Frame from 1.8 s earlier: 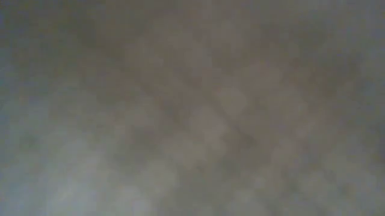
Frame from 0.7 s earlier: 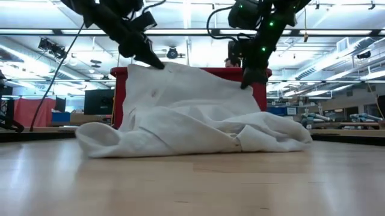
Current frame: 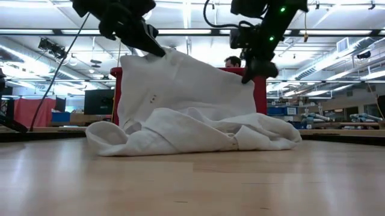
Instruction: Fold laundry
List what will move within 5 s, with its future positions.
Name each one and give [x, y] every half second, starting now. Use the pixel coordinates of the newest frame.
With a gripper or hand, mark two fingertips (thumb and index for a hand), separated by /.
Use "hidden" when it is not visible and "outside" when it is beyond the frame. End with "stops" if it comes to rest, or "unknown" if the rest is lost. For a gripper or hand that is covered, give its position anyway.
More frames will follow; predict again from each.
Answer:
white button-up shirt: [189, 112] [188, 111] [187, 109] [186, 112] [188, 125] [185, 120] [184, 118] [184, 118] [179, 121] [176, 122] [176, 124]
robot's left gripper: [164, 55]/[164, 54] [159, 38]/[158, 38] [166, 48]/[166, 48] [155, 55]/[155, 55] [140, 104]/[129, 102] [157, 70]/[121, 52] [185, 71]/[179, 65] [174, 96]/[165, 93] [141, 120]/[118, 121] [149, 80]/[128, 71] [143, 104]/[119, 98]
robot's right gripper: [245, 83]/[245, 83] [262, 84]/[262, 84] [284, 89]/[284, 89] [307, 91]/[306, 91] [324, 108]/[319, 108] [352, 86]/[332, 88] [256, 58]/[248, 62] [238, 89]/[233, 92] [262, 134]/[258, 132] [254, 106]/[250, 107] [207, 79]/[204, 84]

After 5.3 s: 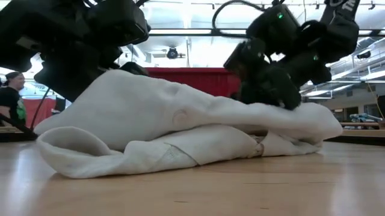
white button-up shirt: [176, 127] [176, 125] [177, 125] [179, 126] [180, 126] [177, 127] [168, 129] [171, 127] [170, 126] [168, 123] [165, 120]
robot's left gripper: [135, 124]/[110, 122] [128, 127]/[101, 126] [127, 102]/[113, 100] [109, 125]/[103, 129] [111, 84]/[106, 78] [132, 104]/[116, 94] [66, 104]/[32, 89] [79, 83]/[49, 67] [66, 112]/[47, 102] [96, 114]/[90, 111] [95, 102]/[95, 102]
robot's right gripper: [214, 131]/[210, 131] [252, 99]/[246, 103] [225, 106]/[221, 109] [230, 138]/[227, 139] [231, 140]/[229, 140] [225, 134]/[224, 136] [228, 137]/[226, 138] [228, 138]/[227, 139] [227, 137]/[226, 138] stops

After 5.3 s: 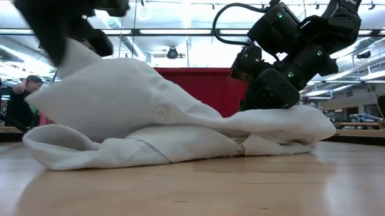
white button-up shirt: [164, 118] [155, 122] [156, 123] [169, 126] [174, 123] [174, 121] [174, 121] [174, 121] [156, 121] [135, 121] [115, 121]
robot's left gripper: [58, 65]/[58, 65] outside outside [105, 133]/[76, 128] [124, 50]/[88, 27] [139, 56]/[126, 46] [140, 89]/[126, 85] [198, 60]/[194, 56] [209, 120]/[207, 119] [149, 120]/[147, 120] [207, 65]/[206, 61]
robot's right gripper: [226, 136]/[225, 137] [229, 140]/[228, 140] [229, 140]/[229, 141] [222, 133]/[222, 134] [220, 129]/[219, 131] [223, 133]/[223, 135] [226, 83]/[224, 90] [267, 94]/[265, 99] [292, 111]/[288, 115] [295, 112]/[290, 115] [277, 101]/[275, 105]

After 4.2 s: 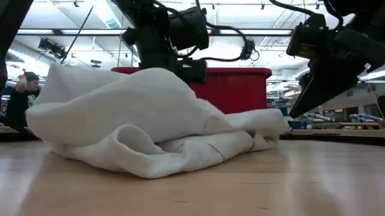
white button-up shirt: [147, 121] [127, 121] [107, 120] [86, 120] [62, 118] [39, 117] stops
human hand: outside outside outside outside outside outside outside outside outside [249, 12]/[304, 48] [311, 49]/[355, 82]
robot's left gripper: [180, 138]/[178, 138] [172, 76]/[170, 74] [216, 90]/[216, 88] [168, 142]/[167, 142] [117, 133]/[115, 133] [154, 63]/[153, 60] [161, 40]/[160, 36] [153, 57]/[153, 56] [153, 58]/[152, 57] [151, 64]/[151, 63] [151, 66]/[150, 65]
robot's right gripper: [295, 114]/[291, 117] [293, 111]/[289, 114] [274, 100]/[272, 103] [276, 112]/[273, 114] [281, 112]/[278, 114] [239, 81]/[240, 86] [201, 21]/[205, 26] [191, 52]/[195, 55] [188, 76]/[192, 78] [194, 106]/[200, 108] [202, 123]/[211, 126]

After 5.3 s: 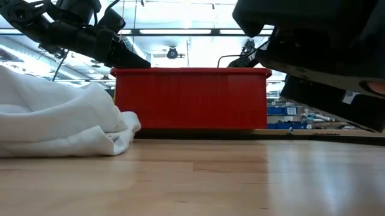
teal garment: hidden hidden hidden [199, 27] [202, 27] [217, 54] [256, 131] [250, 141] [247, 147] stops
robot's left gripper: [151, 66]/[150, 65] [150, 59]/[150, 58] [146, 59]/[147, 58] [146, 57]/[147, 56] [139, 30]/[138, 26] [137, 26]/[135, 20] [140, 31]/[136, 23] [146, 38]/[139, 23] [168, 61]/[168, 52] [173, 120]/[174, 116] [171, 141]/[171, 140]
robot's right gripper: [206, 127]/[213, 128] [205, 113]/[206, 114] [199, 44]/[200, 44] outside outside outside [241, 65]/[233, 77] [258, 65]/[248, 78] [247, 79]/[243, 90] [246, 88]/[243, 94] [246, 88]/[243, 94]

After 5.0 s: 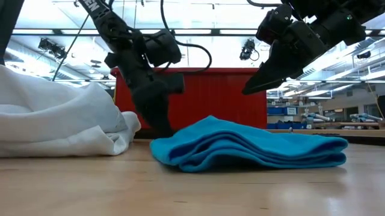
teal garment: [245, 148] [246, 147] [234, 133] [183, 75] [135, 51] [159, 72] [153, 69] [152, 69] [150, 66] stops
robot's left gripper: [171, 141]/[171, 140] [169, 142]/[169, 142] [174, 107]/[174, 107] outside outside outside outside outside outside outside outside
robot's right gripper: [246, 88]/[243, 94] [253, 97]/[250, 102] [256, 119]/[254, 120] [250, 69]/[246, 72] [242, 64]/[233, 70] [238, 62]/[227, 72] [232, 46]/[221, 54] [232, 66]/[224, 75] [233, 70]/[222, 82] [223, 57]/[210, 71] [233, 63]/[231, 65]

